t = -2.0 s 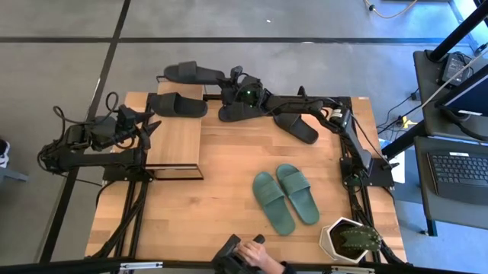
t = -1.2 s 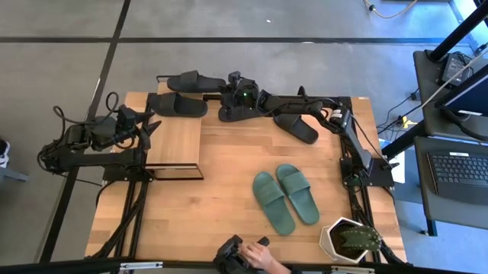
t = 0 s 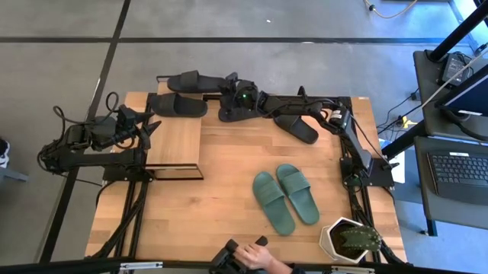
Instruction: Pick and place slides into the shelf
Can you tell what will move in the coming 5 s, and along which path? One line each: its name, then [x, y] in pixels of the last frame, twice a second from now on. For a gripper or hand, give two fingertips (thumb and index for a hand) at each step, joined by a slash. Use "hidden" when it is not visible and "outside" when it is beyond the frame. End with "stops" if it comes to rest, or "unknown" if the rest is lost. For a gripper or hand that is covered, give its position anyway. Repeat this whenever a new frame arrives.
human hand: [246, 246]/[233, 252] [246, 246]/[232, 252] [244, 248]/[230, 254] [242, 251]/[229, 257] [241, 253]/[227, 259] [241, 253]/[227, 260] [241, 253]/[227, 260] [241, 254]/[227, 260] [242, 254]/[229, 260] stops
robot's left gripper: [156, 114]/[162, 122] [156, 114]/[162, 122] [156, 114]/[162, 122] [156, 114]/[162, 122] [156, 114]/[162, 122] [157, 113]/[163, 121] [168, 94]/[177, 103] [173, 81]/[182, 88] [179, 75]/[188, 80] [179, 76]/[189, 82] [175, 78]/[184, 83]
robot's right gripper: [218, 89]/[218, 86] [217, 91]/[217, 84] [214, 95]/[213, 88] [213, 98]/[211, 90] [213, 98]/[211, 91] [212, 99]/[210, 92] [212, 99]/[210, 92] [212, 99]/[211, 92] [212, 99]/[211, 92] [212, 98]/[211, 91] [213, 94]/[212, 87]

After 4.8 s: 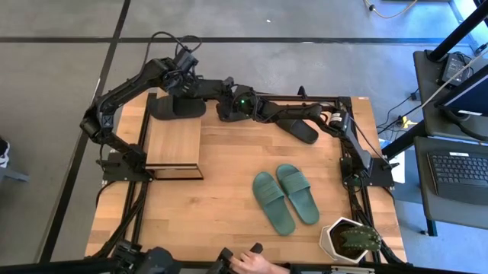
human hand: [243, 254]/[230, 260] [246, 257]/[234, 261] [260, 261]/[251, 267] outside outside outside outside outside outside outside outside
robot's left gripper: [176, 78]/[186, 84] [175, 78]/[184, 83] [173, 77]/[182, 83] [176, 82]/[183, 90] [163, 106]/[167, 116] [164, 115]/[168, 124] stops
robot's right gripper: [213, 95]/[213, 88] [214, 93]/[214, 85] [223, 97]/[223, 87] [234, 92]/[233, 82] [229, 91]/[229, 83] [226, 93]/[226, 85] [225, 91]/[226, 83] [224, 92]/[224, 84] [220, 95]/[220, 86] [215, 94]/[216, 86] [205, 88]/[205, 81]

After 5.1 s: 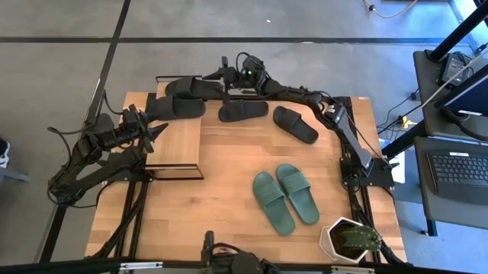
black slide sandal: [193, 88] [193, 88] [192, 88] [189, 88] [187, 88] [186, 88] [186, 88] [184, 88] [182, 88] stops
robot's right gripper: [202, 85]/[202, 79] [212, 83]/[212, 78] [225, 90]/[226, 86] [218, 92]/[218, 87] [213, 94]/[213, 89] [208, 87]/[207, 85] [219, 93]/[219, 92] [214, 92]/[214, 91] [211, 92]/[211, 91] stops

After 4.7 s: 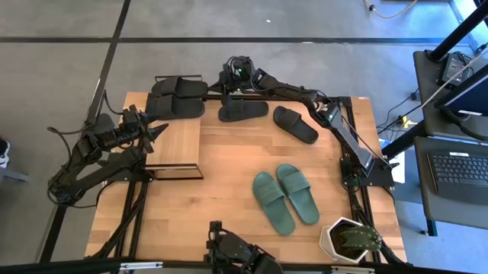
robot's right gripper: [208, 89]/[208, 89] [208, 88]/[208, 88] [217, 93]/[217, 92] [227, 111]/[228, 101] [247, 135]/[251, 123] [247, 130]/[251, 117] [251, 107]/[257, 98] [260, 104]/[269, 98] [260, 103]/[269, 97] stops

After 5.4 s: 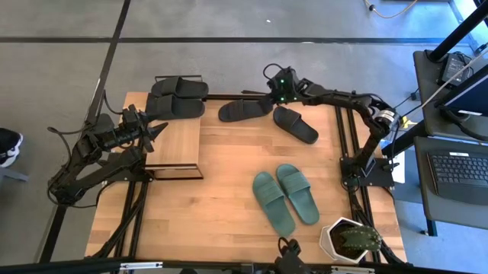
dark gray slide sandal with ribbed strap: [242, 110] [242, 110] [242, 110] [243, 110] [242, 111] [241, 111] [241, 111] [241, 111] [211, 114] [188, 119] [182, 126]
robot's right gripper: [257, 103]/[265, 97] [260, 103]/[270, 102] [260, 107]/[267, 106] [262, 108]/[270, 107] [259, 110]/[267, 109] [259, 111]/[263, 110] [254, 105]/[255, 104] [262, 98]/[263, 98] [245, 112]/[247, 112] [217, 117]/[219, 118] [211, 121]/[213, 121]

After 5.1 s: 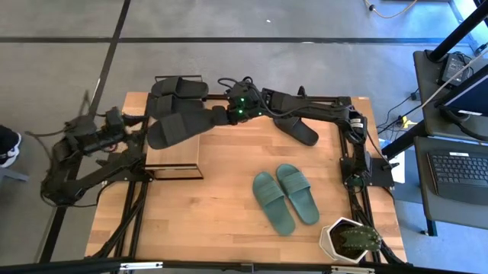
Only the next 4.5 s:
dark gray slide sandal with ribbed strap: [181, 128] [180, 126] [181, 113] [178, 123] [178, 124] [177, 127] [177, 129] stops
robot's left gripper: [151, 118]/[155, 127] [102, 126]/[108, 135] [94, 128]/[100, 136] [94, 128]/[100, 137] stops
robot's right gripper: [211, 121]/[212, 121] [211, 119]/[212, 119] [209, 115]/[210, 115] [203, 123]/[204, 123] [202, 123]/[204, 123] [201, 127]/[203, 127] [200, 126]/[203, 127] [195, 122]/[201, 124] [196, 126]/[203, 127] [195, 132]/[202, 133]

